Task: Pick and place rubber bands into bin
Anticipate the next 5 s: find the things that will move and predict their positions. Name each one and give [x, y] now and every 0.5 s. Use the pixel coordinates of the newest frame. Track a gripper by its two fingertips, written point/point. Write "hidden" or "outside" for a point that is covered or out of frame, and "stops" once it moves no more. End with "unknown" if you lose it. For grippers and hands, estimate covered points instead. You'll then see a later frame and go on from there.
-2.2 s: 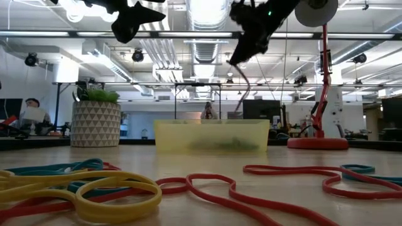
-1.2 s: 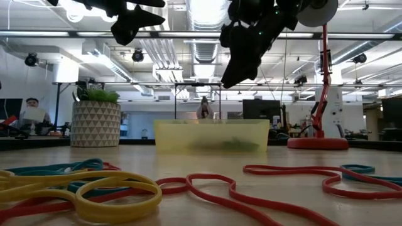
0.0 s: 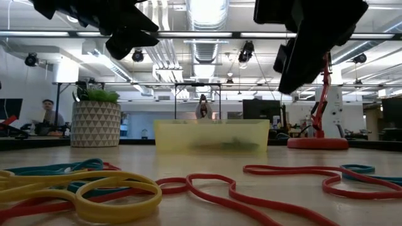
red rubber band: [330, 180] [330, 180] [330, 180] [330, 180] [330, 180] [331, 180] [331, 165] [294, 113] [233, 44] [219, 52] [216, 79]
robot's left gripper: [158, 42]/[157, 30] [156, 40]/[153, 28] [155, 40]/[152, 27] [155, 39]/[152, 27] [155, 38]/[151, 26] stops
robot's right gripper: [290, 77]/[283, 93] [301, 140]/[295, 154] [331, 188]/[324, 184] [331, 212]/[323, 193] [347, 215]/[338, 200] [352, 213]/[352, 212] [325, 163]/[325, 163] [280, 88]/[280, 88] [235, 30]/[235, 30] [228, 15]/[228, 15] [231, 71]/[231, 71]

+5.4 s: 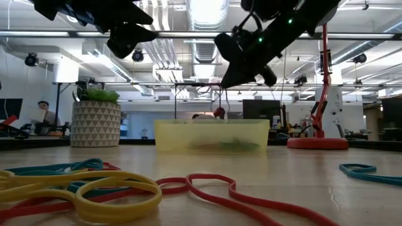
red rubber band: [214, 100] [219, 127] [211, 145] stops
robot's left gripper: [156, 36]/[152, 23] [156, 37]/[154, 23] [164, 37]/[163, 24] [167, 64]/[166, 52] [172, 63]/[171, 50] [161, 65]/[155, 50] [145, 65]/[137, 48] [95, 67]/[85, 54] [50, 110]/[21, 105] [76, 138]/[50, 141] [83, 129]/[56, 133]
robot's right gripper: [222, 87]/[222, 87] [227, 108]/[228, 108] [228, 111]/[231, 113] [228, 91]/[231, 98] [278, 58]/[272, 71] [310, 64]/[296, 81] [264, 97]/[250, 113] [290, 106]/[278, 118] [263, 71]/[262, 82] outside/[285, 5] outside

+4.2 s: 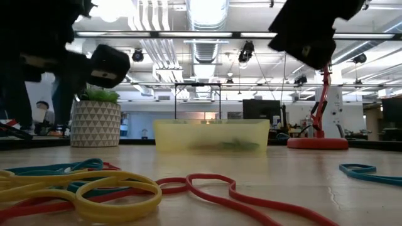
teal rubber band: [45, 171] [45, 171] [45, 171] [45, 168] [45, 165] [45, 162] [49, 158] [53, 154] [112, 94] [176, 35] [206, 36]
robot's left gripper: [61, 124]/[34, 124] [84, 130]/[58, 133] [85, 129]/[59, 133] [89, 154]/[62, 160] [66, 157]/[36, 161] [76, 168]/[48, 173] [66, 173]/[51, 175] [75, 160]/[75, 160] [122, 79]/[122, 79] outside [207, 0]/[207, 0]
robot's right gripper: [271, 38]/[270, 51] outside outside outside outside outside stops

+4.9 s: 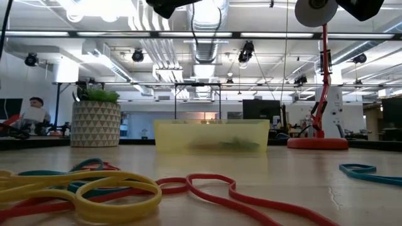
teal rubber band: [206, 28] [207, 66] [209, 110] [220, 143] stops
teal rubber band: [80, 178] [80, 178] [80, 178] [80, 178] [80, 178] [80, 178] [80, 178] [80, 178] [80, 178] [80, 178] [98, 163]
yellow rubber band: [41, 183] [41, 183] [41, 183] [41, 183] [41, 183] [41, 183] [41, 183] [41, 183] [41, 183] [41, 183] [53, 178]
robot's left gripper: outside [208, 34]/[208, 34] [213, 86]/[213, 86] [211, 90]/[211, 90] [193, 57]/[193, 57] [113, 65]/[113, 65] [105, 111]/[92, 108] [114, 107]/[82, 99] [110, 140]/[81, 131] [100, 155]/[69, 148] [113, 174]/[85, 169]
robot's right gripper: outside outside outside outside/[312, 8] [359, 40]/[353, 48] [371, 76]/[353, 91] [363, 74]/[348, 92] [362, 72]/[348, 91] [355, 73]/[344, 92] stops

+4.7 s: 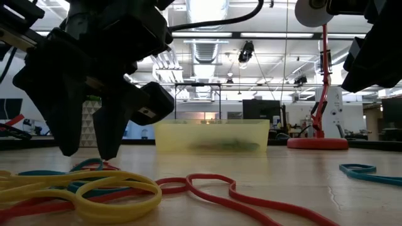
teal rubber band: [80, 178] [110, 153] [141, 127] [176, 97] [209, 76] [205, 100] [201, 127] [206, 144] stops
yellow rubber band: [85, 196] [87, 190] [89, 185] [94, 181] [104, 182] stops
yellow rubber band: [41, 183] [61, 175] [81, 167] [99, 163] [104, 168] stops
red rubber band: [97, 171] [95, 171] [93, 172] [95, 172] [106, 169] stops
robot's left gripper: [106, 156]/[76, 149] [110, 174]/[90, 170] [138, 141]/[138, 141] [198, 65]/[198, 65] [211, 45]/[211, 45] [201, 77]/[201, 77] [196, 102]/[197, 101] [188, 77]/[188, 71] [170, 34]/[168, 24] [160, 19]/[158, 7] [159, 14]/[157, 1]
robot's right gripper: [355, 73]/[345, 92] [357, 73]/[347, 92] [358, 73]/[347, 92] [360, 75]/[345, 92] [337, 76]/[327, 89] [288, 61]/[290, 76] [272, 48]/[278, 64] [356, 108]/[343, 116] [353, 126]/[331, 129] [388, 161]/[337, 162] [388, 190]/[333, 181]

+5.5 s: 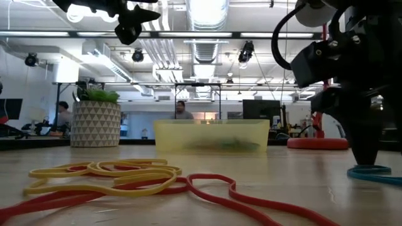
teal rubber band: [375, 175] [375, 175] [375, 175] [337, 147] [290, 112] [243, 77] [226, 58] [214, 85] [216, 109] [219, 129] [221, 141]
robot's left gripper: [160, 15]/[157, 2] [160, 16]/[157, 3] [160, 15]/[157, 3] [160, 14]/[158, 1] [160, 14]/[158, 1] [162, 10]/outside [164, 3]/outside [164, 1]/outside outside outside [159, 7]/outside
robot's right gripper: outside/[379, 187] outside/[374, 189] outside/[389, 193] outside [335, 139]/[335, 139] [263, 67]/[263, 67] [230, 37]/[230, 37] [221, 64]/[222, 64] [229, 85]/[229, 85] [228, 108]/[228, 108] [222, 102]/[229, 104]

